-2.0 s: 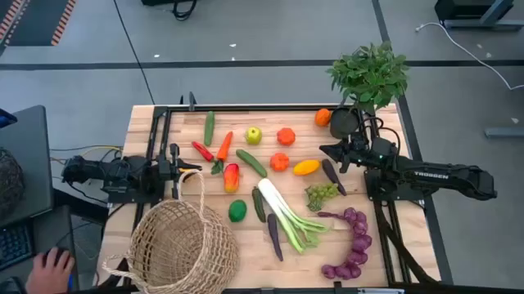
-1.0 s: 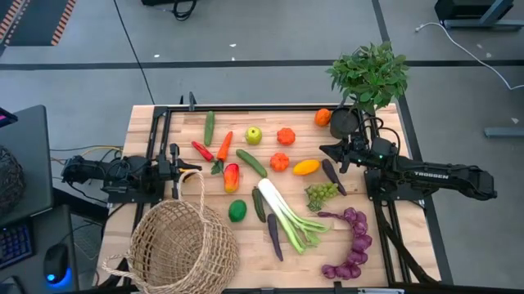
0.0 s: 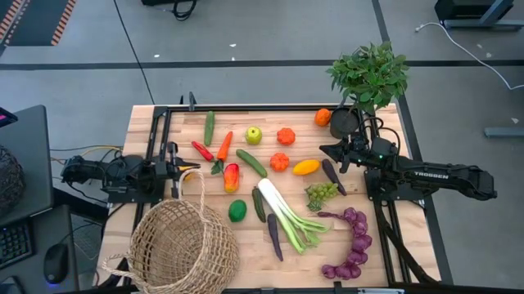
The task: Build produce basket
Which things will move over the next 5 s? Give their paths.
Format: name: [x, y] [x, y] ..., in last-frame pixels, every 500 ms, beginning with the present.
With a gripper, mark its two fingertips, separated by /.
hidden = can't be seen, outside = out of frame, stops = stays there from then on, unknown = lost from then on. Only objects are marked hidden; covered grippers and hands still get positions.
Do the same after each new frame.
robot's left gripper: [201, 165]/[202, 167] [195, 154]/[195, 156] [188, 113]/[189, 115] [185, 91]/[186, 93] [185, 90]/[186, 91] [185, 113]/[193, 115] [171, 140]/[184, 142] [170, 158]/[183, 161] [177, 163]/[193, 167] [177, 165]/[192, 172] [174, 176]/[189, 184]
robot's right gripper: [320, 146]/[320, 146] [320, 146]/[320, 146] [320, 146]/[320, 146] [320, 146]/[320, 146] [326, 136]/[326, 136] [322, 106]/[322, 106] [296, 88]/[296, 88] [288, 79]/[288, 79] [285, 95]/[285, 89] [284, 100]/[284, 91] [283, 103]/[283, 95]

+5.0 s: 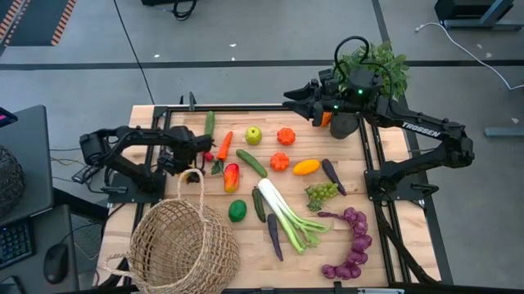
yellow lemon: [186, 171] [187, 171] [189, 166] [191, 159] [192, 153] [202, 161] [198, 199] [195, 228] [191, 245] [185, 253] [190, 245]
robot's left gripper: [174, 176]/[189, 184] [179, 173]/[195, 179] [184, 168]/[199, 174] [183, 173]/[193, 177] [190, 149]/[201, 156] [201, 146]/[211, 152] [195, 199]/[198, 214] [194, 215]/[193, 235] [185, 220]/[190, 243] [215, 182]/[226, 199] [210, 120]/[218, 137]
robot's right gripper: [283, 103]/[283, 95] [283, 104]/[283, 96] [283, 104]/[283, 96] [283, 103]/[283, 95] [283, 106]/[283, 98] [288, 114]/[284, 105] [292, 119]/[286, 111] [295, 123]/[287, 116] [302, 130]/[292, 123] [302, 115]/[296, 108] [295, 107]/[295, 101]

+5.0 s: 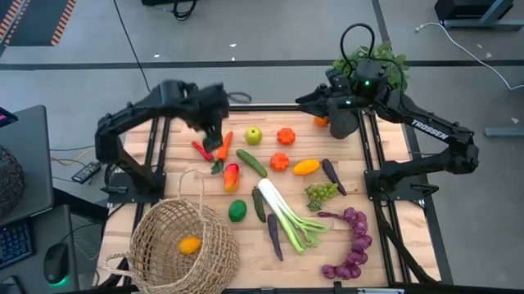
red chili pepper: [202, 151] [202, 151] [202, 151] [202, 151] [202, 151] [202, 151] [202, 151] [206, 150] [215, 145] [233, 133] [215, 185]
robot's left gripper: [210, 120]/[218, 137] [199, 135]/[201, 148] [195, 137]/[208, 144] [205, 145]/[220, 143] [202, 156]/[215, 150] [200, 159]/[212, 152] [201, 161]/[212, 154] [201, 155]/[208, 152] [218, 147]/[223, 146] [228, 142]/[233, 144] [209, 193]/[212, 198]
robot's right gripper: [295, 107]/[295, 101] [289, 110]/[292, 104] [279, 120]/[284, 114] [280, 133]/[282, 125] [287, 145]/[284, 135] [290, 142]/[287, 133] [286, 135]/[286, 126] [285, 130]/[286, 122] [286, 132]/[286, 123] [292, 135]/[289, 126] [297, 133]/[292, 124]

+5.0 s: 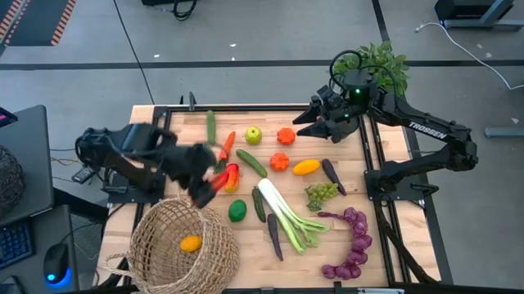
yellow lemon: [191, 243] [191, 243] [191, 241] [190, 231] stops
red chili pepper: [215, 185] [196, 219] [188, 242] [181, 253] stops
robot's left gripper: [209, 193]/[212, 198] [181, 228]/[181, 236] [174, 215]/[178, 236] [208, 179]/[216, 198] [248, 148]/[257, 164] [262, 147]/[269, 163] [260, 160]/[266, 177] [260, 160]/[266, 177] [258, 159]/[266, 175] [257, 166]/[264, 182] [258, 166]/[265, 182]
robot's right gripper: [297, 133]/[292, 124] [298, 134]/[293, 125] [297, 132]/[294, 125] [295, 139]/[297, 132] [312, 168]/[318, 158] [301, 194]/[309, 184] [281, 222]/[291, 213] [277, 241]/[289, 236] [270, 245]/[280, 239] [268, 243]/[276, 238] [266, 236]/[274, 233]

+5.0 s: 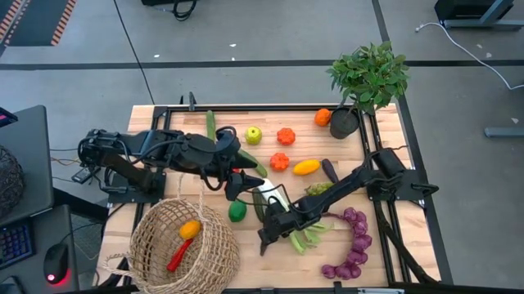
purple eggplant: [267, 231] [266, 225] [265, 216] [266, 194] [278, 153] [277, 147] [274, 149] [258, 146] [209, 183] [175, 207] [169, 220]
robot's left gripper: [258, 166]/[265, 182] [259, 164]/[266, 181] [259, 163]/[265, 179] [247, 141]/[255, 153] [261, 128]/[272, 136] [274, 127]/[286, 135] [278, 130]/[285, 135] [262, 126]/[267, 130] [222, 168]/[224, 176] [195, 200]/[196, 211] [195, 197]/[200, 218]
robot's right gripper: [266, 236]/[274, 233] [261, 219]/[269, 216] [262, 219]/[264, 217] [266, 191]/[267, 188] [277, 151]/[278, 148] [274, 147]/[274, 143] [272, 148]/[272, 144] [273, 164]/[274, 154] [276, 172]/[276, 160] [275, 168]/[276, 157] [276, 168]/[278, 157]

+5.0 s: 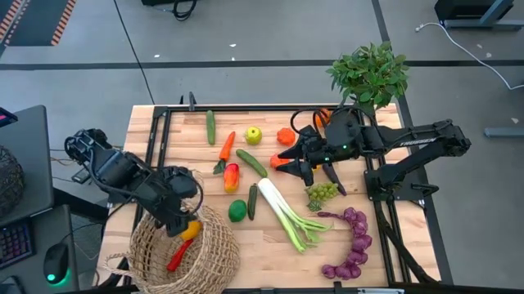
purple eggplant: [169, 220] [164, 230] [161, 234] stops
small dark green cucumber: [252, 203] [252, 203] [252, 203] [252, 203] [252, 199] [251, 193] [251, 188] [241, 186] [209, 213] [202, 231] [195, 249]
robot's left gripper: [195, 197]/[200, 218] [238, 186]/[249, 204] [245, 188]/[262, 197] [245, 192]/[261, 200] [248, 197]/[260, 203] [248, 198]/[251, 200] [251, 181]/[255, 183] [243, 178]/[246, 182] [202, 213]/[202, 219] [175, 220]/[174, 233] [211, 197]/[215, 218]
robot's right gripper: [276, 168]/[278, 157] [287, 158]/[290, 147] [309, 148]/[311, 137] [312, 151]/[313, 140] [313, 153]/[314, 142] [312, 150]/[314, 139] [312, 147]/[315, 136] [311, 143]/[314, 133] [311, 140]/[315, 129] stops

